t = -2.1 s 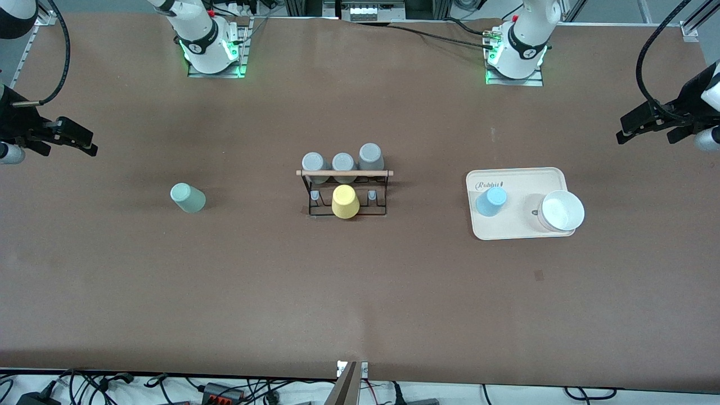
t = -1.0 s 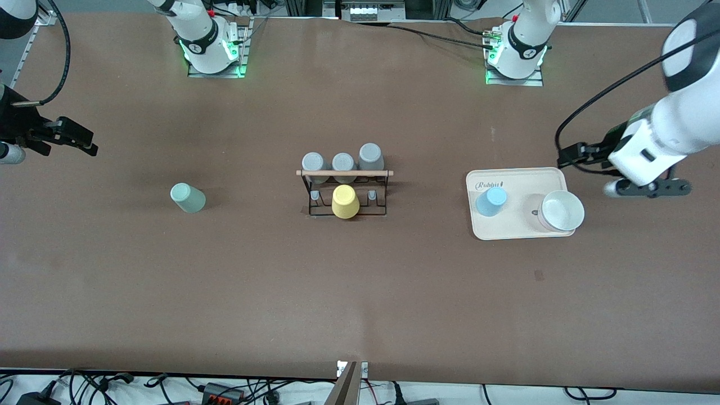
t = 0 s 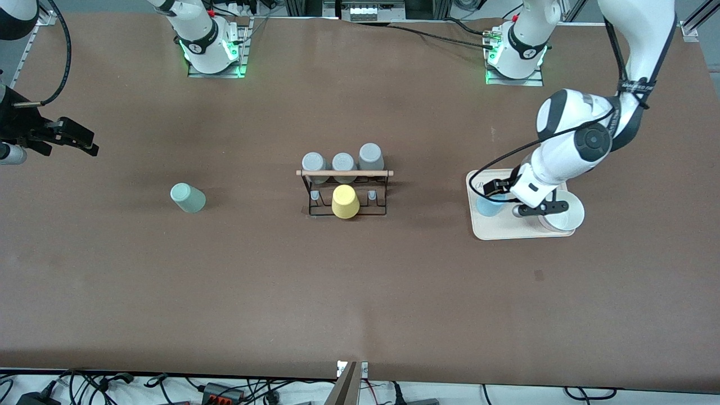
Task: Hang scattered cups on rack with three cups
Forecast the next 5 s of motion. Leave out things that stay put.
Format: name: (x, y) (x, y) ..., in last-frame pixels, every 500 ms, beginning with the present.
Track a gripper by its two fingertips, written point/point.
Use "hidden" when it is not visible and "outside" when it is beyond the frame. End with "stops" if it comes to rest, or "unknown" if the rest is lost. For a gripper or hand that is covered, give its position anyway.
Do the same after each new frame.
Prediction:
light blue cup: (491, 201) (491, 201) (493, 204) (495, 206) (503, 211) (486, 209) (429, 196) (386, 191) (375, 196) (373, 197) hidden
robot's left gripper: (487, 195)/(516, 192) (480, 198)/(510, 194) (478, 200)/(507, 196) (484, 199)/(504, 197) (499, 207)/(520, 204) (482, 205)/(505, 198) (422, 191)/(444, 181) (378, 184)/(400, 174) (364, 191)/(385, 181) stops

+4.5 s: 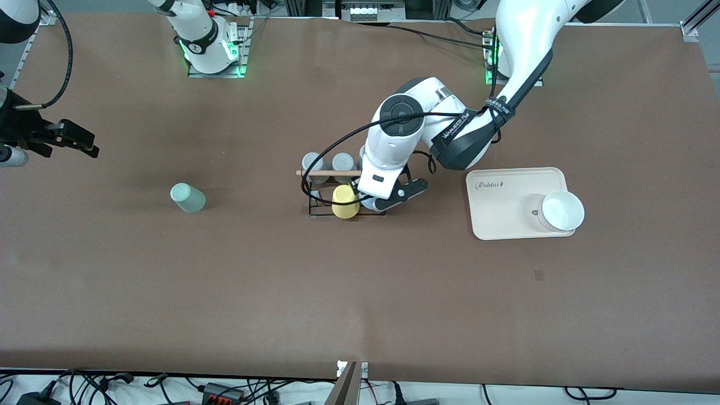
robot's left gripper: (362, 191)/(383, 181) (364, 193)/(384, 184) (364, 195)/(384, 185) (363, 195)/(382, 186) (362, 196)/(382, 186) (359, 198)/(384, 185) (360, 199)/(387, 185) (405, 208)/(438, 191) (477, 211)/(514, 195) (543, 206)/(581, 191) (574, 190)/(616, 182)
robot's right gripper: (52, 153)/(95, 154) (53, 154)/(95, 154) (53, 154)/(96, 155) (52, 155)/(95, 155) (52, 155)/(95, 155) (52, 155)/(95, 155) (54, 155)/(97, 156) (90, 175)/(128, 175) (137, 202)/(171, 200) (158, 199)/(189, 198) (163, 197)/(193, 197)

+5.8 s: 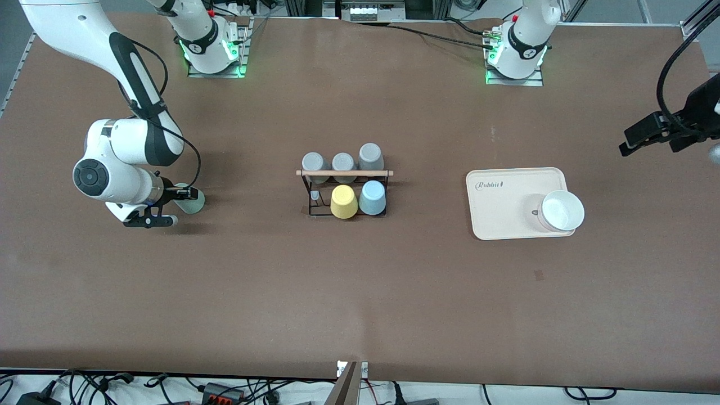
pale green cup: (188, 198) (202, 205) (226, 209) (272, 202) (306, 201) (311, 200) stops
robot's left gripper: (623, 152)/(670, 148) (629, 139)/(676, 135) (636, 138)/(685, 138) stops
robot's right gripper: (172, 196)/(193, 196) (162, 203)/(184, 203) (207, 207)/(231, 206) (258, 193)/(282, 196) (291, 192)/(315, 195) (299, 191)/(323, 193) (299, 193)/(322, 195) (299, 195)/(321, 197) (299, 196)/(321, 197) (298, 195)/(324, 196) (276, 201)/(311, 204)

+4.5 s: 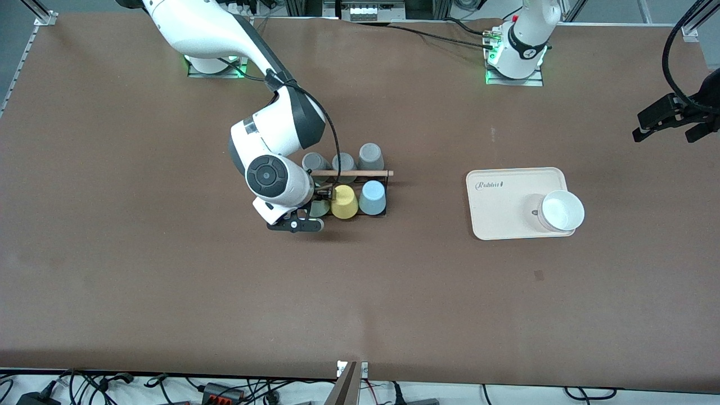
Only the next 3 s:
robot's right gripper: (297, 195)/(325, 197) (272, 202)/(307, 206) (156, 230)/(195, 234) (61, 225)/(103, 229) (23, 202)/(70, 205) (42, 187)/(86, 189) (54, 168)/(96, 170)

